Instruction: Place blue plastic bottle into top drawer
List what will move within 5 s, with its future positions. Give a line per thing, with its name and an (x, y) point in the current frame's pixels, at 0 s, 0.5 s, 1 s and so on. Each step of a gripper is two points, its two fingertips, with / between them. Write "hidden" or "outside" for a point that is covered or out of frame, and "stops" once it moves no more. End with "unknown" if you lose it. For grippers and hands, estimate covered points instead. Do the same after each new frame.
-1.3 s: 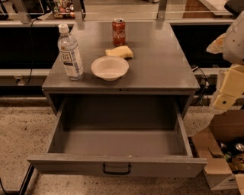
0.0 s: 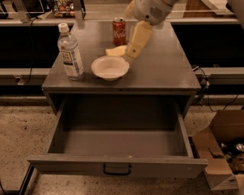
clear plastic bottle with white cap: (71, 54) (71, 54) (71, 54) (71, 54) (71, 54) (75, 51) (80, 48) (87, 54) (91, 68) (92, 81) (101, 103)
robot gripper with yellow fingers: (128, 60)/(124, 16) (104, 52)/(104, 17) (80, 45)/(85, 17) (63, 53)/(70, 29) (52, 59)/(62, 36) (57, 52)/(65, 33) (62, 44)/(68, 30) (69, 50)/(71, 37) (74, 66)/(74, 52) (75, 78)/(76, 65) (87, 98)/(89, 85)

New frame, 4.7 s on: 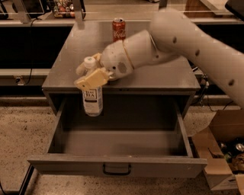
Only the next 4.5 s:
clear plastic bottle with white cap: (92, 88) (106, 107) (120, 118) (120, 117) (119, 117) (118, 119) (118, 123) stops
robot gripper with yellow fingers: (76, 84)/(78, 72) (92, 102)/(95, 89) (109, 115)/(112, 102) (108, 115)/(111, 103) (108, 115)/(110, 104) (107, 120)/(110, 101) (108, 131)/(112, 96) (108, 129)/(113, 100) (116, 136)/(125, 97) (128, 137)/(138, 93)

